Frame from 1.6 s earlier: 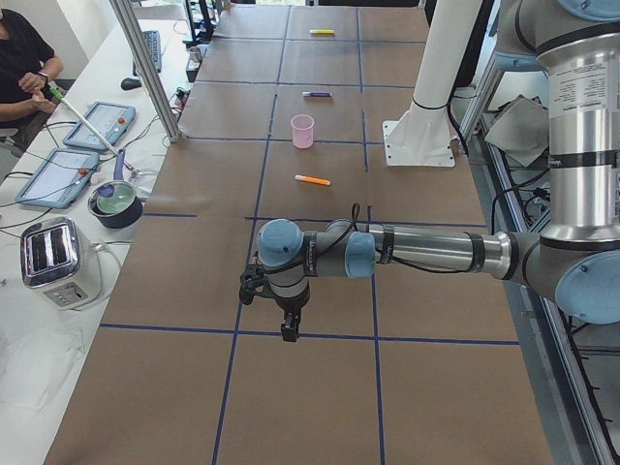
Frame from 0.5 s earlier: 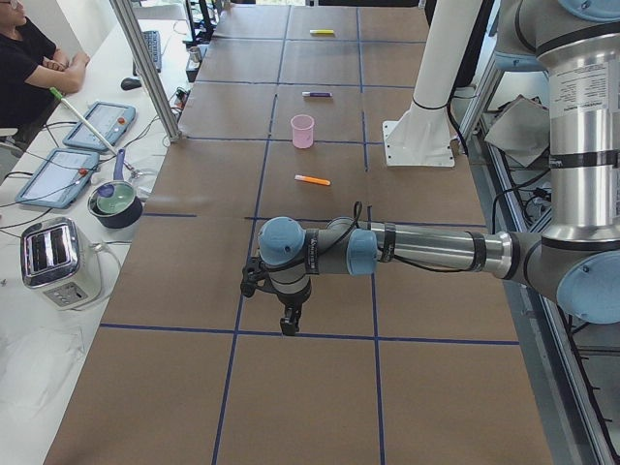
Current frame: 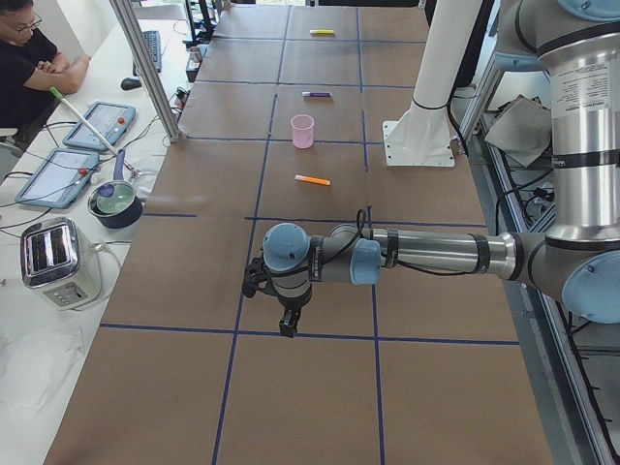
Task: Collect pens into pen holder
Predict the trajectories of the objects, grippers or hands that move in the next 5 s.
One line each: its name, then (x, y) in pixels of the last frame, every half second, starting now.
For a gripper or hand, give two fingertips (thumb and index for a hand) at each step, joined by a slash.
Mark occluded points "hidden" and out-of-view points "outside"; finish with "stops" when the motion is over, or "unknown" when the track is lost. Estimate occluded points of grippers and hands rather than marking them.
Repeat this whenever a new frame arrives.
green pen: hidden hidden hidden (307, 261) (307, 261) (307, 261) (306, 256) (297, 215) (296, 167) (295, 118) (296, 103)
hand on the left: (81, 57)/(89, 58) (81, 59)/(88, 59) (80, 60)/(88, 60) (79, 61)/(87, 60) (79, 61)/(87, 60) (79, 62)/(87, 61) (79, 62)/(87, 61) (79, 61)/(86, 61) (68, 55)/(69, 55) (58, 48)/(53, 49) (60, 50)/(55, 50)
robot's left gripper: (293, 329)/(303, 296) (285, 307)/(297, 278) (290, 273)/(298, 248) (298, 268)/(303, 244) (299, 267)/(304, 247) (301, 267)/(304, 255) (301, 261)/(303, 257) (291, 214)/(293, 210) (282, 141)/(284, 137) (289, 107)/(291, 104) (293, 101)/(295, 99)

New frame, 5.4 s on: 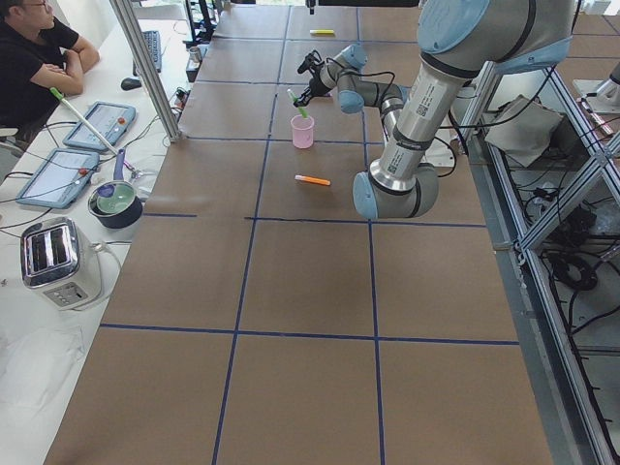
green pen: (297, 104) (300, 119) (301, 131) (301, 131) hidden hidden hidden hidden hidden hidden hidden
robot's left gripper: (295, 106)/(297, 103) (294, 108)/(298, 101) (292, 112)/(301, 97) (277, 114)/(286, 99) (261, 151)/(270, 133) (257, 165)/(265, 145) (257, 164)/(265, 144) stops
robot's right gripper: (313, 15)/(311, 8) (313, 15)/(310, 8) (313, 16)/(311, 9) (316, 20)/(315, 14) (318, 26)/(318, 19) (319, 29)/(319, 23) (319, 30)/(320, 24) (320, 33)/(320, 27) stops

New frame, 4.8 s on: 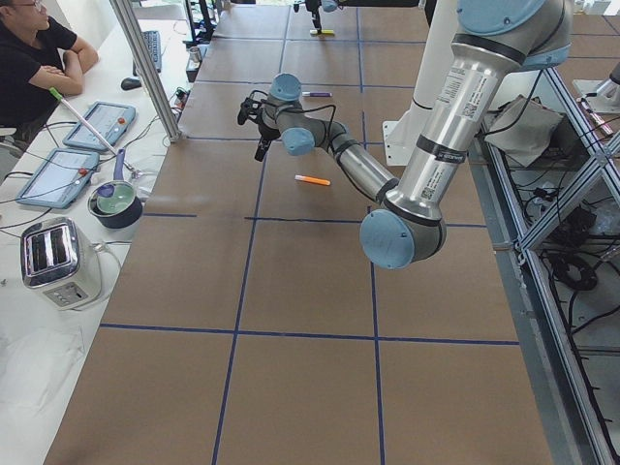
yellow pen: (323, 32) (315, 29) (307, 26) (300, 29) (301, 52) (301, 75) (301, 95) hidden hidden hidden hidden
robot's left gripper: (259, 160)/(267, 140) (259, 159)/(268, 139) (258, 159)/(267, 138) (258, 158)/(266, 138) (258, 158)/(267, 138) (258, 158)/(267, 137) (259, 157)/(267, 137) (259, 157)/(267, 137) (259, 157)/(267, 136) (259, 161)/(267, 141) (272, 177)/(278, 158)
robot's right gripper: (321, 34)/(322, 31) (321, 34)/(321, 33) (312, 29)/(312, 28) (297, 27)/(296, 26) (283, 39)/(282, 38) (285, 69)/(284, 68) (298, 92)/(298, 91) (298, 100)/(297, 99) (298, 104)/(297, 100) (302, 101)/(298, 95) (295, 96)/(292, 89)

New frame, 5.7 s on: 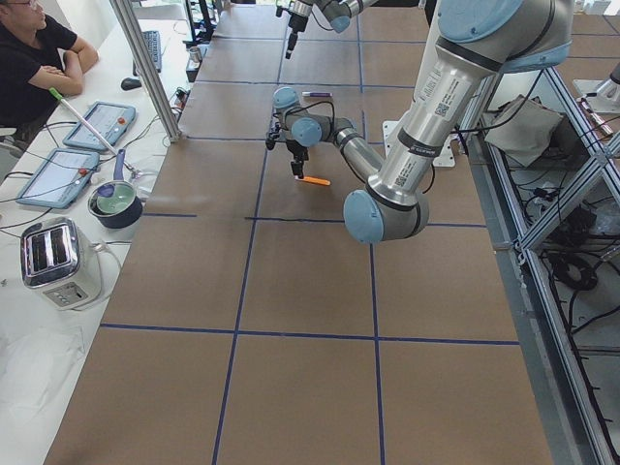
orange pen: (313, 180) (313, 180) (313, 180) (311, 176) (302, 158) (293, 141) (286, 124) (290, 117) (294, 116) (298, 124) (302, 132)
robot's left gripper: (302, 179)/(306, 162) (302, 183)/(306, 169) (304, 184)/(307, 174) (308, 185)/(311, 176) (309, 182)/(311, 179) (299, 160)/(300, 157) (284, 123)/(285, 120) (287, 113)/(288, 110) (293, 114)/(294, 111) (296, 111)/(301, 98) (285, 113)/(292, 95)
robot's right gripper: (288, 59)/(288, 55) (288, 47)/(290, 44) stops

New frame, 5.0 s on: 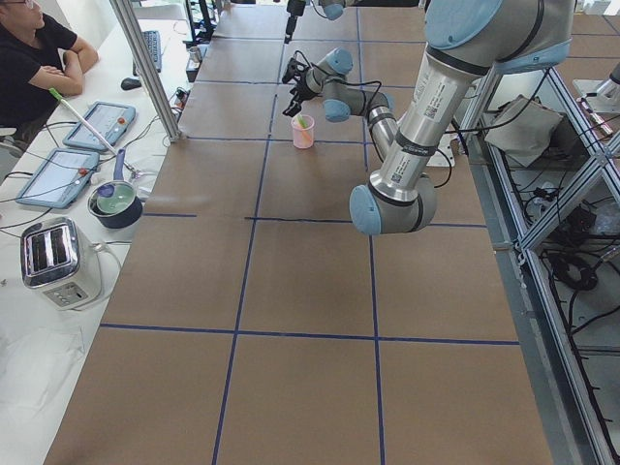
robot's left gripper: (284, 114)/(291, 95) (268, 143)/(273, 122) (264, 157)/(269, 136) (264, 163)/(270, 142) stops
robot's right gripper: (287, 44)/(289, 42) (292, 60)/(295, 55) (305, 80)/(308, 71) (316, 94)/(316, 84) (316, 100)/(315, 91) (316, 99)/(316, 93) (314, 96)/(314, 94) (308, 89)/(307, 87) (299, 86)/(299, 84) (297, 92)/(297, 91) (295, 98)/(295, 96)

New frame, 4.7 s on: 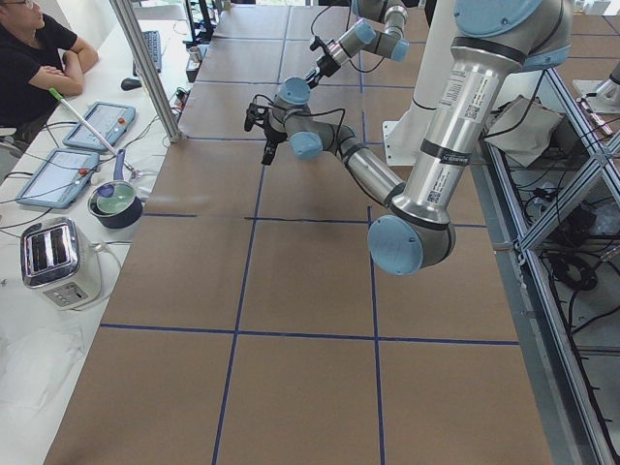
robot's left gripper: (264, 163)/(269, 142) (264, 163)/(270, 142) (264, 164)/(270, 142) (264, 166)/(269, 145) (257, 197)/(267, 177) (248, 231)/(262, 209) (249, 264)/(259, 236) (261, 311)/(270, 280) (260, 321)/(267, 289) (254, 324)/(262, 292) (264, 335)/(273, 302)
robot's right gripper: (296, 94)/(296, 92) (294, 101)/(295, 99) (296, 107)/(296, 103) (300, 101)/(300, 92) (289, 81)/(287, 71) (280, 47)/(277, 36) (279, 25)/(278, 16) (284, 8)/(285, 1) (289, 8)/(291, 0) (297, 12)/(297, 4) (299, 11)/(299, 3)

